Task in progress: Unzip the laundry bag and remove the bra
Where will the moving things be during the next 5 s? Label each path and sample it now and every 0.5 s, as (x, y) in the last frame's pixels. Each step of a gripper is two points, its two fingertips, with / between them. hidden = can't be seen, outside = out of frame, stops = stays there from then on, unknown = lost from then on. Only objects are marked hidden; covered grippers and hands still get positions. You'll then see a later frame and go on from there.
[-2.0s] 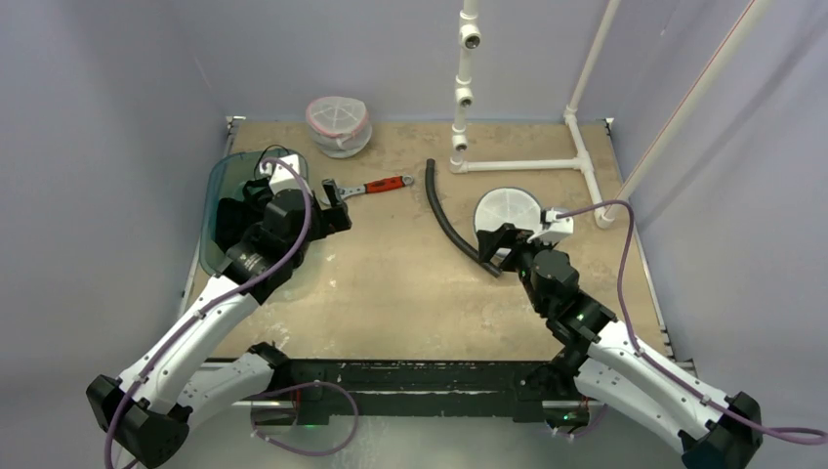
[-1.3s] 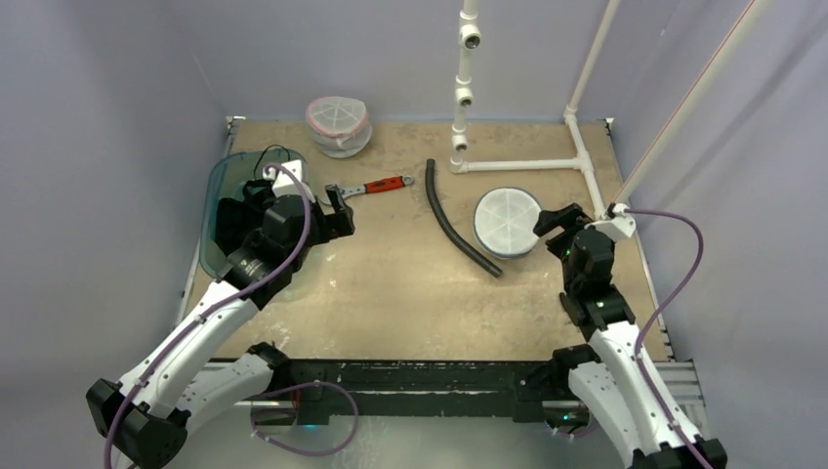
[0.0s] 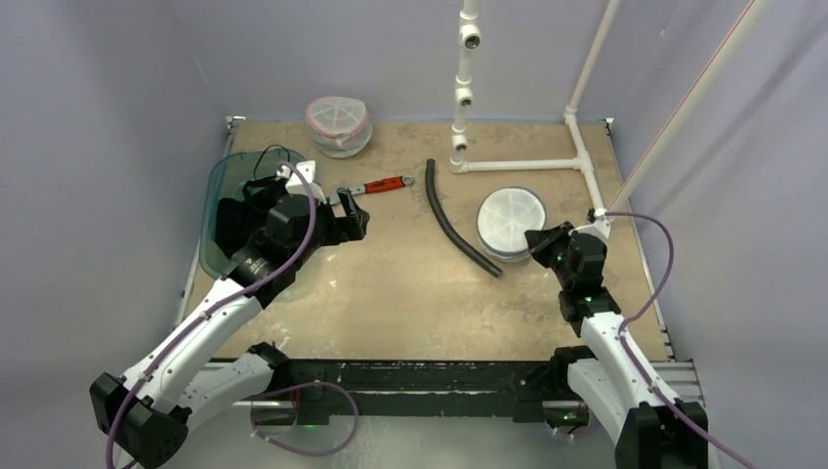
white mesh laundry bag with gray trim: (511, 224) (520, 187) (492, 212) (463, 238) (434, 264) (432, 269) (428, 269) (425, 268) (434, 283) (433, 287) (434, 274)
robot's left gripper: (331, 218)/(367, 215) (320, 215)/(357, 210) (361, 244)/(385, 244) (370, 265)/(386, 264) (396, 292)/(412, 287) (407, 285)/(420, 278) (414, 275)/(415, 274) (409, 269)/(410, 270) (415, 285)/(415, 286) (414, 283)/(415, 284) (389, 251)/(413, 268)
robot's right gripper: (528, 231)/(529, 232) (535, 193)/(535, 193) (456, 244)/(456, 244) (458, 262)/(458, 262) (453, 263)/(453, 263) (453, 269)/(453, 269) (444, 275)/(460, 279) (456, 271)/(480, 267) (457, 275)/(470, 269) (450, 286)/(455, 281) (455, 273)/(455, 273)

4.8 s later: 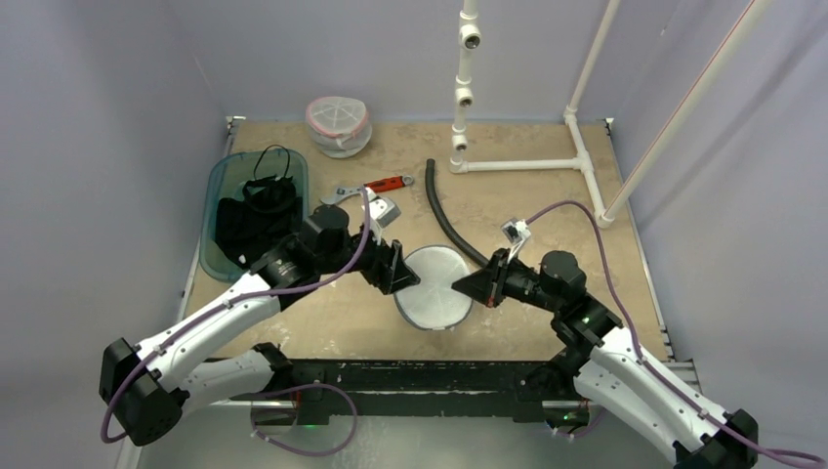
white mesh laundry bag with gray trim: (433, 286) (435, 249) (417, 255) (422, 262) (424, 267) (423, 260) (411, 252) (397, 249) stops
robot's left gripper: (403, 260)/(419, 278) (366, 254)/(385, 262) (376, 265)/(389, 257) (391, 277)/(400, 269) (398, 281)/(404, 275) (402, 275)/(402, 275) (392, 247)/(393, 247) (383, 242)/(383, 241) (384, 238)/(385, 237) stops
robot's right gripper: (453, 283)/(453, 283) (455, 251)/(455, 251) (434, 255)/(434, 255) (440, 261)/(440, 261) (439, 264)/(439, 264) (432, 263)/(447, 267) (435, 265)/(457, 255) (430, 274)/(441, 264) (410, 282)/(422, 266) (404, 276)/(411, 262) (403, 270)/(411, 259)

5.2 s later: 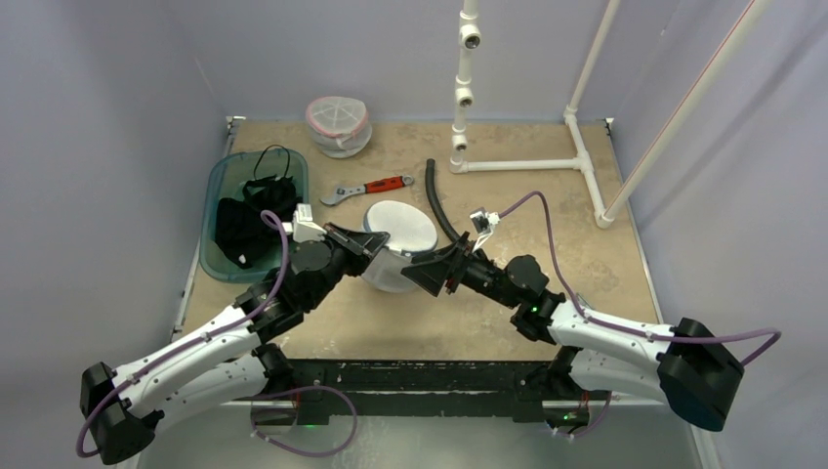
white mesh laundry bag with gray trim: (399, 246) (399, 246) (401, 247) (401, 247) (401, 247) (403, 248) (405, 250) (412, 254) (420, 255) (429, 279) (428, 279)
robot's left gripper: (386, 234)/(387, 234) (387, 235)/(388, 234) (388, 235)/(389, 234) (389, 235)/(389, 234) (389, 235)/(389, 234) (389, 235)/(390, 234) (394, 240)/(395, 239) (403, 249)/(404, 248) (396, 254)/(397, 253) (370, 266)/(395, 259) (406, 302)/(427, 292)
robot's right gripper: (402, 268)/(411, 259) (402, 267)/(410, 258) (404, 263)/(409, 258) (405, 261)/(409, 258) (407, 259)/(409, 258) (410, 259)/(410, 259) (430, 260)/(430, 260) (454, 260)/(454, 260) (459, 261)/(459, 261) (453, 281)/(453, 281) (452, 278)/(452, 278)

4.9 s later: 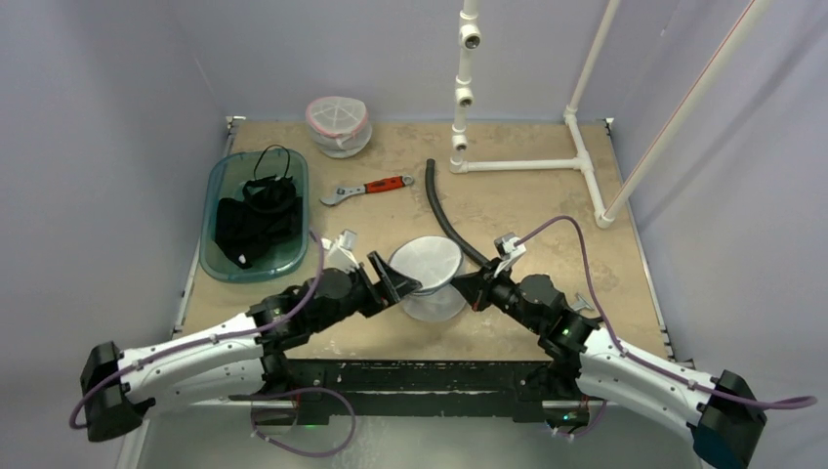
white mesh laundry bag with gray trim: (428, 279) (428, 279) (430, 274) (418, 269) (408, 265) (407, 265) (408, 266) (408, 265) (408, 265) (413, 260) (413, 260)
robot's left gripper: (399, 294)/(419, 284) (418, 297)/(437, 281) (411, 272)/(418, 264) (395, 258)/(396, 257) (385, 255)/(386, 254) (382, 244)/(383, 243) (366, 248)/(385, 236) (397, 283)/(414, 269) (412, 289)/(430, 275) (408, 271)/(417, 261) (409, 262)/(410, 261)

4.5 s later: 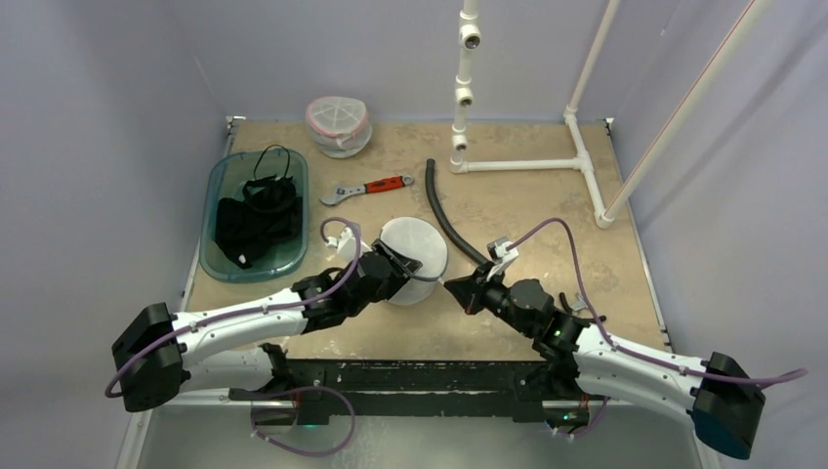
robot's left gripper: (409, 272)/(418, 262) (409, 262)/(409, 261) (409, 257)/(410, 256) (408, 257)/(409, 257) (420, 245)/(422, 245) (406, 263)/(412, 263) (384, 270)/(405, 264) (413, 295)/(433, 285) (418, 284)/(427, 279) (408, 267)/(409, 267) (407, 265)/(408, 264)
robot's right gripper: (445, 282)/(445, 282) (439, 286)/(439, 286) (446, 280)/(446, 280) (450, 278)/(450, 278) (459, 270)/(459, 270) (461, 282)/(461, 282) (457, 286)/(457, 286) (454, 286)/(454, 286) (452, 288)/(452, 288) (448, 284)/(448, 284) (455, 277)/(455, 277)

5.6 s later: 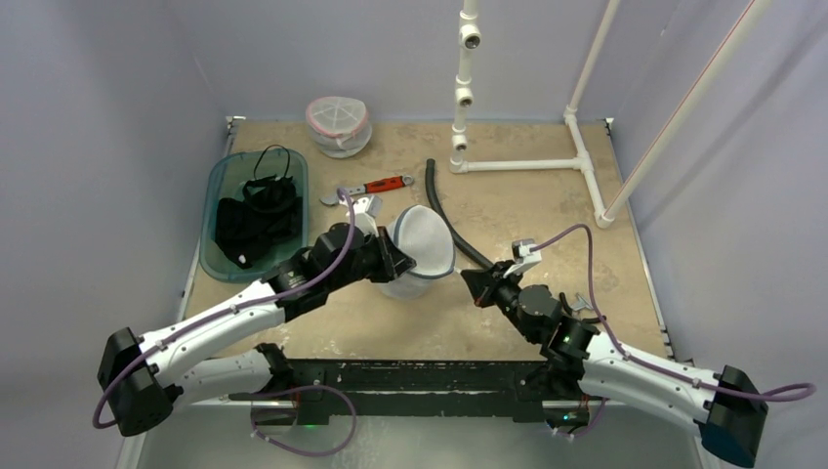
white mesh laundry bag with gray trim: (418, 251) (422, 251) (422, 251) (422, 251) (423, 251) (418, 250) (403, 251) (393, 253) (389, 254) (382, 253) (376, 253)
robot's left gripper: (413, 261)/(414, 261) (402, 258)/(404, 258) (388, 271)/(404, 265) (411, 283)/(425, 275) (423, 278)/(425, 276) (417, 268)/(418, 267) (401, 261)/(402, 261) (397, 267)/(398, 267) (381, 274)/(383, 273) (372, 268)/(373, 267) (371, 270)/(373, 270)
robot's right gripper: (463, 270)/(463, 270) (457, 281)/(457, 281) (452, 283)/(452, 283) (451, 283)/(451, 283) (448, 286)/(448, 286) (449, 279)/(449, 279) (459, 277)/(459, 277) (430, 288)/(445, 278) (426, 294)/(434, 283) (408, 286)/(416, 280) (402, 291)/(410, 291)

